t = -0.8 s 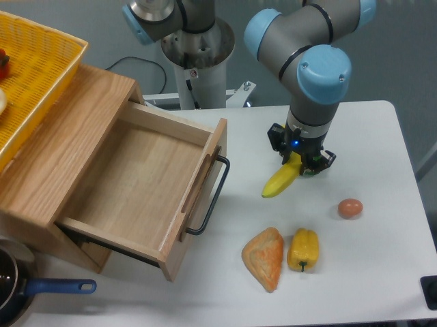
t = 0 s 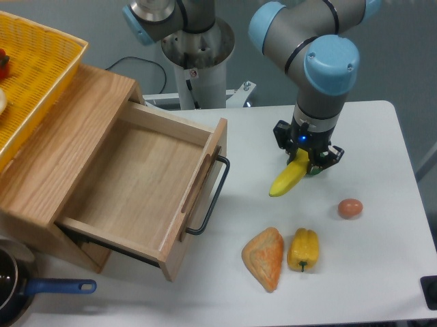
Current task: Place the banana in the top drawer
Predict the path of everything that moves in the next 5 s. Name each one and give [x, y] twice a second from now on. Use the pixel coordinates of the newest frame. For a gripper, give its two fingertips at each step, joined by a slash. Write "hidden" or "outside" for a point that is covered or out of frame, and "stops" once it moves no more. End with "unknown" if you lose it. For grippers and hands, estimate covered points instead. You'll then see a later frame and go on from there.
yellow banana: [293, 169] [284, 151] [276, 132] [255, 105] [233, 91] [212, 96] [194, 115] [175, 137] [165, 154] [155, 170] [152, 172]
gripper: [309, 167]/[294, 160] [306, 163]/[291, 156] [290, 130]/[274, 122] [267, 104]/[252, 96] [249, 87]/[233, 79] [225, 95]/[208, 88] [209, 113]/[191, 107] [192, 135]/[173, 130] [177, 160]/[159, 155] [175, 164]/[156, 159] [171, 167]/[152, 161]

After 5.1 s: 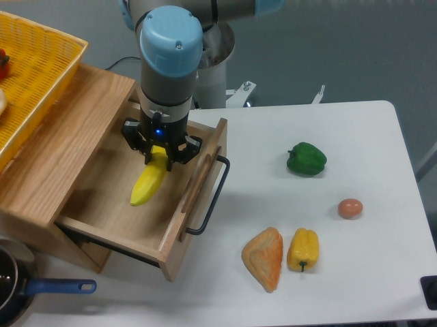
yellow banana: [151, 172] [146, 174] [141, 176] stops
gripper: [169, 167]/[150, 162] [164, 167]/[144, 161] [160, 168]/[141, 162] [158, 170]/[139, 164] [158, 170]/[139, 164] [159, 170]/[139, 164] [159, 172]/[139, 165] [160, 172]/[139, 166] [159, 173]/[137, 166] [165, 173]/[132, 162] [178, 169]/[136, 156]

